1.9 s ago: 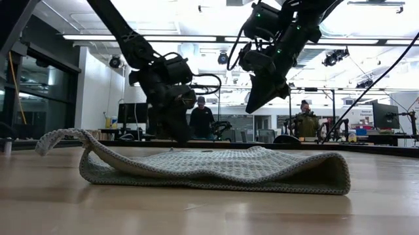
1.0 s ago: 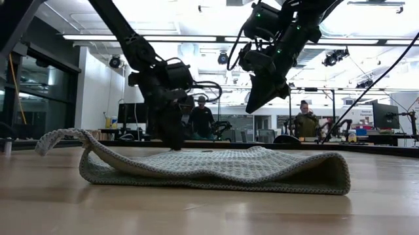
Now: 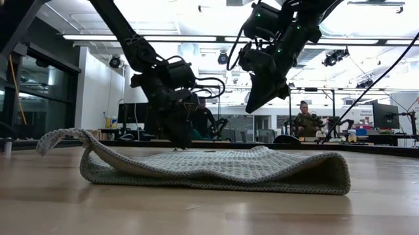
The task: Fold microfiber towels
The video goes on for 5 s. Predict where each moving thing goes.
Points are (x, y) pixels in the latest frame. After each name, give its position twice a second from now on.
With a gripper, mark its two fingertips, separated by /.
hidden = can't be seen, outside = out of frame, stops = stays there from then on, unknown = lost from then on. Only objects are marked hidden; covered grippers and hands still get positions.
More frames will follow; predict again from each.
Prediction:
robot's left gripper: (188, 140)/(191, 135) (187, 140)/(189, 138) (187, 141)/(188, 141) (188, 138)/(188, 138) (180, 138)/(180, 137) (178, 135)/(178, 135) (171, 130)/(171, 130) (169, 132)/(169, 132) (167, 140)/(167, 140) stops

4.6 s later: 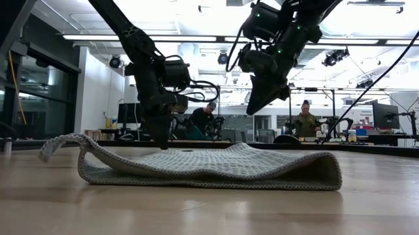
robot's left gripper: (165, 140)/(166, 140) (166, 141)/(168, 139) (168, 140)/(169, 139) (171, 141)/(171, 139) (166, 153)/(166, 150) (162, 158)/(162, 158) (162, 153)/(162, 153) stops
robot's right gripper: (248, 113)/(248, 113) (248, 113)/(248, 113) (248, 113)/(248, 113) (248, 113)/(248, 113) (248, 113)/(248, 113) (248, 113)/(248, 113) (251, 119)/(251, 119) (248, 125)/(250, 127) (245, 132)/(251, 137) (244, 143)/(253, 150) (241, 138)/(249, 147)

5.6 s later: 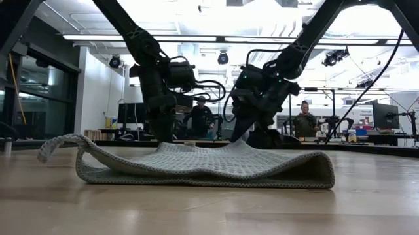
grey waffle-weave towel: (205, 164) (206, 163) (207, 162) (208, 160) (208, 158) (209, 155) (209, 154) (209, 153) (209, 150) (209, 147) (208, 142)
robot's left gripper: (159, 153)/(159, 153) (158, 153)/(158, 153) (157, 152)/(157, 152) (159, 126)/(159, 126) (159, 123)/(159, 123) (151, 122)/(151, 122) (146, 120)/(146, 120) (144, 119)/(144, 119) (136, 116)/(136, 116) (134, 101)/(134, 101) (112, 91)/(112, 91)
robot's right gripper: (234, 150)/(243, 160) (235, 149)/(239, 154) (238, 138)/(238, 138) (240, 134)/(240, 134) (244, 117)/(244, 117) (251, 116)/(251, 116) (258, 115)/(258, 115) (265, 114)/(265, 114) (273, 112)/(273, 112) (282, 111)/(282, 111) (289, 99)/(289, 99)

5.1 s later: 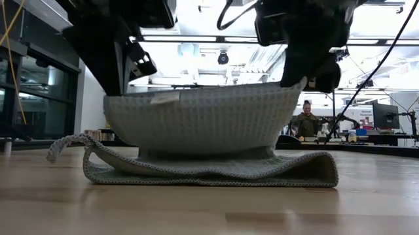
grey waffle-weave towel: (208, 141) (206, 147) (204, 151) (206, 150) (208, 150) (208, 146) (208, 144) (208, 140) (207, 146) (208, 151) (209, 154)
robot's left gripper: (105, 85)/(105, 85) (96, 91)/(96, 91) (133, 101)/(133, 101) (164, 94)/(164, 94) (169, 95)/(169, 95) (161, 96)/(161, 96) (149, 101)/(149, 101) (132, 94)/(132, 94) (125, 90)/(124, 90) (123, 86)/(123, 86) (118, 121)/(117, 121)
robot's right gripper: (294, 95)/(294, 95) (306, 110)/(306, 111) (265, 122)/(265, 122) (248, 109)/(248, 109) (244, 105)/(244, 105) (250, 104)/(251, 104) (260, 101)/(260, 102) (275, 94)/(275, 94) (285, 131)/(285, 131) (295, 137)/(295, 138) (296, 135)/(296, 135)

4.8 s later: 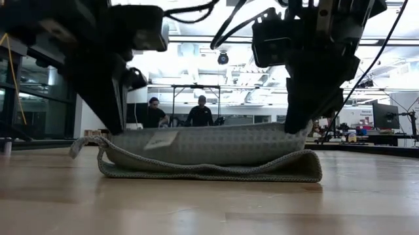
grey waffle-weave towel: (208, 154) (209, 154) (209, 155) (209, 156) (209, 156) (209, 156) (209, 156) (209, 157) (209, 160) (207, 162) (206, 163)
robot's left gripper: (115, 119)/(115, 119) (116, 118)/(112, 115) (116, 119)/(100, 111) (98, 106)/(79, 92) (105, 106)/(88, 102) (129, 89)/(117, 85) (157, 78)/(145, 72) (157, 112)/(144, 105) (145, 140)/(129, 135) (118, 147)/(94, 138) (121, 146)/(98, 138)
robot's right gripper: (295, 134)/(295, 135) (297, 134)/(297, 136) (301, 122)/(300, 132) (299, 100)/(295, 123) (280, 101)/(280, 114) (285, 115)/(284, 124) (259, 117)/(261, 129) (255, 114)/(257, 126) (248, 105)/(250, 118) (262, 112)/(263, 119) (278, 164)/(278, 164)

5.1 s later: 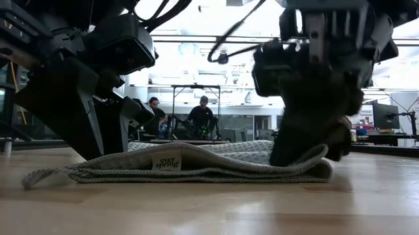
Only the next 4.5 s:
robot's left gripper: (120, 147)/(97, 138) (119, 147)/(96, 139) (119, 147)/(96, 138) (119, 147)/(97, 138) (120, 142)/(97, 133) (126, 103)/(105, 92) (132, 106)/(116, 95) (160, 114)/(154, 110) (165, 109)/(160, 105) (139, 109)/(132, 105)
robot's right gripper: (274, 163)/(274, 163) (241, 140)/(241, 141) (237, 150)/(237, 150) (227, 139)/(227, 139) (220, 131)/(220, 131) (212, 112)/(212, 112) (210, 105)/(210, 105) (221, 133)/(221, 133) (235, 112)/(235, 113) (272, 130)/(272, 130)

